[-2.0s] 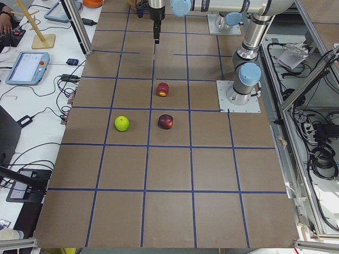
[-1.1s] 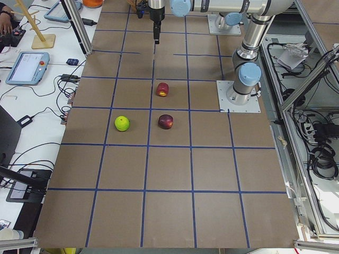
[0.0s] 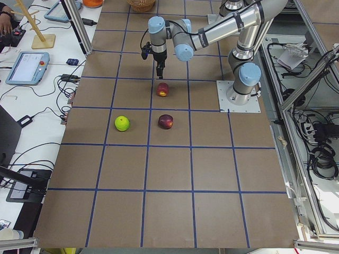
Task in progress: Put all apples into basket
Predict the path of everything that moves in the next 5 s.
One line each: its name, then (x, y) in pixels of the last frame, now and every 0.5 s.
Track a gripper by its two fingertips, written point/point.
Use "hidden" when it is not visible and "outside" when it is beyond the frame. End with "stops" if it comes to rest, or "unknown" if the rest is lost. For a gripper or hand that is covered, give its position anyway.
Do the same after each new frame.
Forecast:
red and yellow apple: (163, 89) (163, 89) (162, 89) (161, 88) (158, 73) (156, 57) (155, 51) stops
robot's left gripper: (162, 80)/(164, 69) (163, 91)/(165, 81) (161, 95)/(162, 85) (159, 93)/(161, 85) (154, 77)/(153, 69) (155, 57)/(152, 49) (157, 56)/(152, 47) (155, 53)/(150, 44) (153, 61)/(151, 51) (157, 91)/(158, 79) (162, 121)/(165, 109)
robot's right gripper: outside outside outside outside outside outside outside outside (158, 10)/(155, 4) (156, 40)/(151, 33) (157, 51)/(151, 44)

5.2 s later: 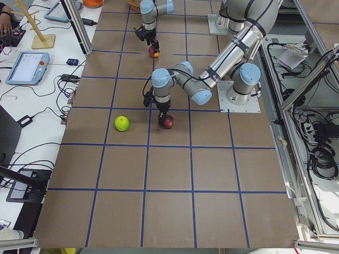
red and yellow apple: (155, 52) (152, 48) (147, 36) (140, 15) hidden hidden hidden hidden hidden hidden hidden
dark red apple: (166, 122) (166, 121) (165, 119) (160, 107) (157, 82) (155, 56) (154, 52) stops
robot's left gripper: (164, 124)/(167, 112) (166, 126)/(170, 114) (164, 126)/(167, 116) (157, 108)/(159, 98) (154, 80)/(153, 71) (156, 59)/(151, 51) (158, 57)/(153, 48) (156, 53)/(150, 43) (149, 58)/(144, 47) (142, 78)/(141, 67) (133, 111)/(136, 98)
robot's right gripper: (156, 53)/(150, 47) (154, 56)/(149, 49) (145, 38)/(142, 33) (138, 7)/(137, 2) outside outside outside outside (138, 8)/(133, 3) (149, 34)/(141, 30) (156, 48)/(149, 44)

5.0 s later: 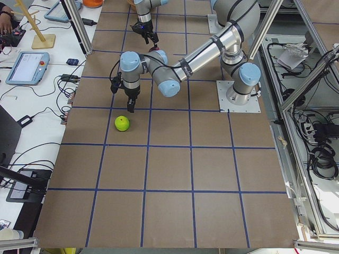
green apple: (122, 123) (122, 123) (122, 123) (121, 123) (123, 118) (132, 93) (139, 71) (146, 54) (152, 51) (156, 49) (156, 49)
robot's left gripper: (132, 112)/(135, 99) (122, 124)/(126, 110) (122, 129)/(126, 116) (120, 131)/(124, 118) (120, 128)/(123, 116) (128, 103)/(130, 92) (145, 69)/(142, 59) (151, 55)/(146, 48) (155, 53)/(150, 45) (159, 51)/(153, 43) (161, 45)/(156, 36)
robot's right gripper: (156, 48)/(149, 45) (158, 56)/(151, 52) (161, 59)/(154, 54) (150, 39)/(146, 35) (141, 1)/outside outside outside outside outside (141, 2)/outside (144, 18)/(142, 12)

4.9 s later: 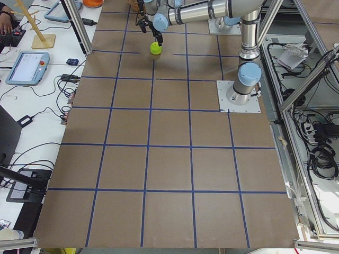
green apple: (156, 49) (156, 49) (156, 49) (156, 49) (157, 49) (156, 48) (154, 44) (152, 40) hidden hidden hidden
robot's left gripper: (160, 46)/(155, 38) (163, 42)/(162, 32) (161, 45)/(161, 35) (161, 45)/(161, 34) (161, 43)/(162, 33) stops
robot's right gripper: (142, 14)/(141, 8) (149, 33)/(149, 26) (156, 48)/(156, 41) (157, 53)/(157, 46) (158, 55)/(159, 48) (156, 53)/(157, 46) (157, 53)/(158, 46) (156, 51)/(156, 45) (145, 29)/(146, 23) outside outside

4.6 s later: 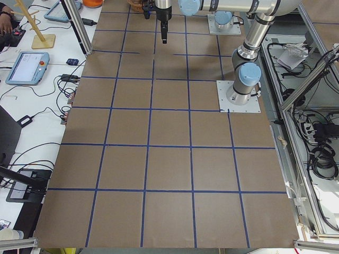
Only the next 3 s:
robot's right gripper: outside outside outside outside (159, 1)/outside outside outside

